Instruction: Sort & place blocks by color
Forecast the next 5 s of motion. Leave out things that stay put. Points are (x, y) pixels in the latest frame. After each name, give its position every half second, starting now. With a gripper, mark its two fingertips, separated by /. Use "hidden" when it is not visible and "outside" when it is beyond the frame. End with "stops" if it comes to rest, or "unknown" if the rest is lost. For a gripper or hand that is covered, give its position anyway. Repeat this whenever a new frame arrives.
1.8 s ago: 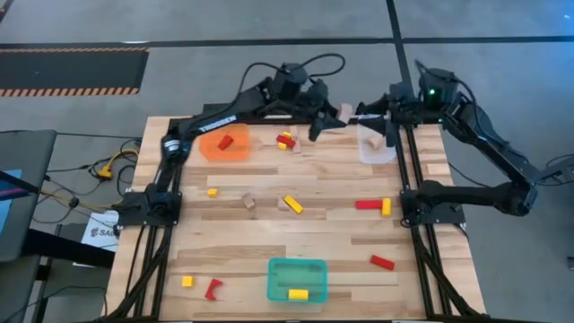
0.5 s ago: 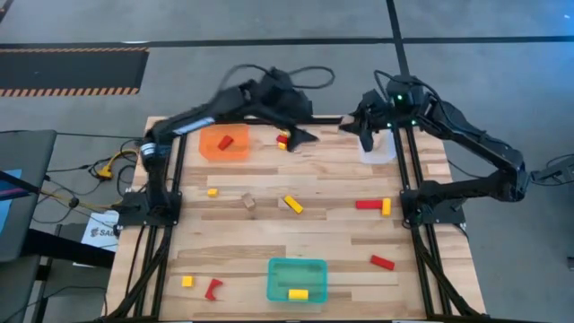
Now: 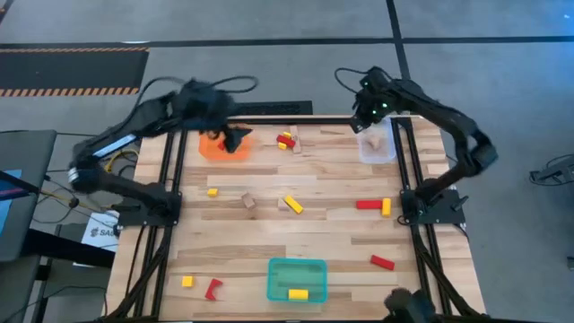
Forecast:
long red block: (369, 205) (369, 205) (369, 205) (369, 205) (369, 205) (369, 205) (369, 205) (327, 181) (264, 143) (235, 129) (236, 132)
yellow cylinder: (387, 206) (387, 206) (387, 206) (387, 206) (387, 206) (387, 206) (387, 206) (381, 206) (371, 205) (366, 204) (371, 204)
robot's left gripper: (241, 114)/(250, 130) (229, 146)/(236, 155) (228, 146)/(236, 155) (226, 149)/(234, 160) (226, 148)/(233, 160) (226, 148)/(233, 159) (226, 148)/(233, 159) (216, 152)/(224, 160) (209, 153)/(219, 160) stops
robot's right gripper: (358, 124)/(363, 121) (368, 134)/(376, 130) (363, 130)/(380, 123) (355, 168)/(364, 153) (365, 200)/(367, 181) (369, 209)/(368, 191) (369, 210)/(368, 197) (328, 188)/(328, 183) (252, 145)/(254, 141) (230, 131)/(233, 128) (226, 132)/(234, 123)

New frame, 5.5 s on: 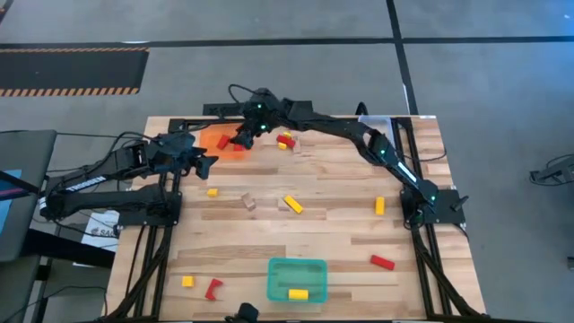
yellow cylinder: (379, 205) (383, 206) (378, 205) (372, 205) (368, 204) (369, 204) (372, 205) hidden hidden (369, 204) (370, 204)
yellow cube: (213, 192) (213, 192) (213, 192) hidden hidden hidden hidden (256, 238) (276, 258) (296, 278) hidden
robot's left gripper: (207, 151)/(217, 158) (217, 167)/(224, 178) (194, 219)/(204, 228) (206, 192)/(213, 206) (211, 186)/(212, 200) (210, 189)/(211, 198) (215, 194)/(215, 195) (247, 226)/(247, 226) (281, 275)/(281, 275) (294, 275)/(294, 275) (295, 275)/(296, 282)
robot's right gripper: (229, 140)/(237, 129) (279, 158)/(282, 142) (307, 176)/(309, 157) (302, 179)/(302, 160) (307, 186)/(307, 167) (312, 193)/(311, 173) (338, 172)/(339, 150) (342, 187)/(346, 164) (365, 225)/(366, 202) (372, 217)/(380, 201) (369, 207)/(382, 194)

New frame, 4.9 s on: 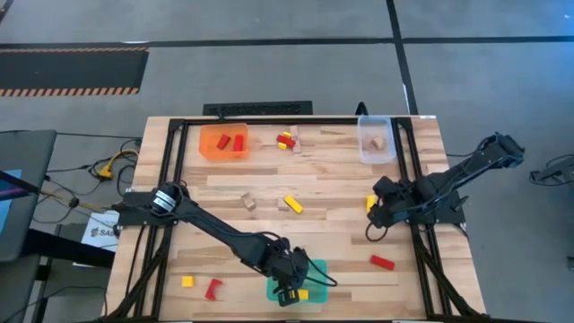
natural wooden cube: (283, 205) (283, 205) (283, 205) (283, 205) hidden hidden hidden hidden hidden hidden (369, 131)
robot's left gripper: (296, 276)/(296, 279) (283, 240)/(284, 257) (254, 218)/(255, 234) (243, 217)/(243, 231) (243, 208)/(244, 221) (239, 207)/(241, 220) (238, 208)/(241, 221) (239, 209)/(240, 222) (238, 209)/(240, 223) (240, 204)/(243, 217) (244, 199)/(249, 210)
robot's right gripper: (371, 208)/(383, 195) (365, 203)/(382, 196) (358, 210)/(376, 208) (342, 241)/(356, 232) (289, 198)/(302, 187) (274, 206)/(286, 193) (274, 212)/(286, 200) (275, 214)/(285, 203) (281, 206)/(285, 202) (320, 155)/(325, 150) (362, 126)/(367, 123)

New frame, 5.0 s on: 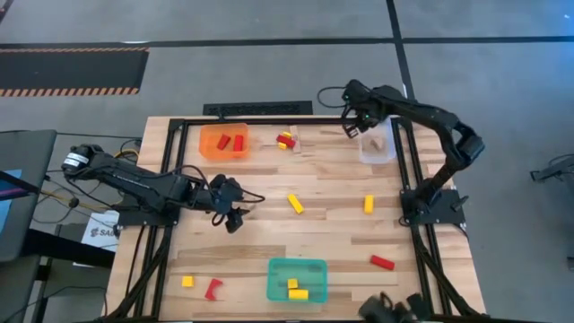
yellow cylinder: (369, 204) (369, 204) (369, 204) (369, 204) (369, 204) (369, 204) (369, 204) (362, 208) (337, 229) (312, 250) (310, 264)
robot's left gripper: (244, 199)/(249, 210) (244, 195)/(250, 205) (244, 194)/(250, 205) (237, 197)/(241, 209) (238, 204)/(240, 217) (237, 204)/(239, 216) (237, 204)/(239, 217) (237, 204)/(240, 217) (237, 204)/(240, 217) (242, 209)/(243, 222) (242, 216)/(240, 229)
robot's right gripper: (362, 126)/(367, 123) (373, 122)/(383, 118) (366, 122)/(378, 116) (333, 152)/(342, 142) (324, 180)/(332, 169) (353, 198)/(366, 192) (364, 206)/(378, 203) (359, 206)/(366, 204) (326, 207)/(331, 204) (309, 249)/(310, 243) (301, 287)/(302, 281)

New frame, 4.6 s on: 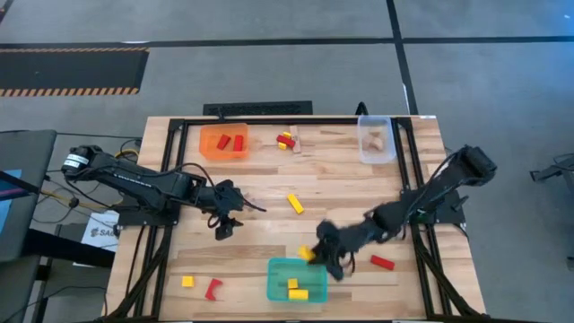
yellow cylinder: (307, 254) (310, 267) (312, 277) (309, 282) stops
robot's left gripper: (242, 211)/(243, 224) (242, 216)/(240, 229) (242, 218)/(239, 231) (244, 208)/(243, 222) (247, 185)/(245, 199) (243, 185)/(246, 196) (240, 184)/(246, 194) (240, 181)/(246, 191) (259, 148)/(267, 157) (275, 140)/(284, 146) (277, 142)/(287, 147)
robot's right gripper: (307, 263)/(307, 257) (300, 288)/(301, 283) (311, 285)/(320, 269) (309, 258)/(316, 243) (313, 215)/(323, 202) (302, 146)/(312, 134) (293, 147)/(299, 133) (306, 148)/(312, 134) (325, 136)/(335, 124) (338, 141)/(349, 130) (337, 142)/(347, 131)

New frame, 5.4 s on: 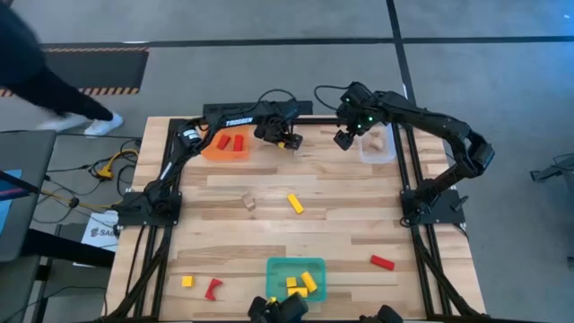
yellow arch block: (284, 140) (276, 145) (275, 153) (280, 163) (280, 207) (280, 253) (280, 269) stops
robot's left gripper: (279, 144)/(289, 147) (281, 144)/(286, 146) (271, 155)/(274, 157) (278, 165)/(281, 166) (271, 214)/(270, 219) (278, 255)/(274, 260) (282, 264)/(272, 274) (280, 229)/(269, 244) (251, 196)/(244, 207) (256, 199)/(246, 209) (256, 204)/(246, 213)
robot's right gripper: (336, 141)/(346, 130) (335, 142)/(345, 131) (332, 146)/(342, 135) (331, 156)/(341, 144) (340, 166)/(350, 154) (338, 171)/(350, 162) (335, 181)/(348, 173) (337, 188)/(349, 178) (340, 193)/(351, 180) (340, 186)/(350, 173) (340, 184)/(350, 172)

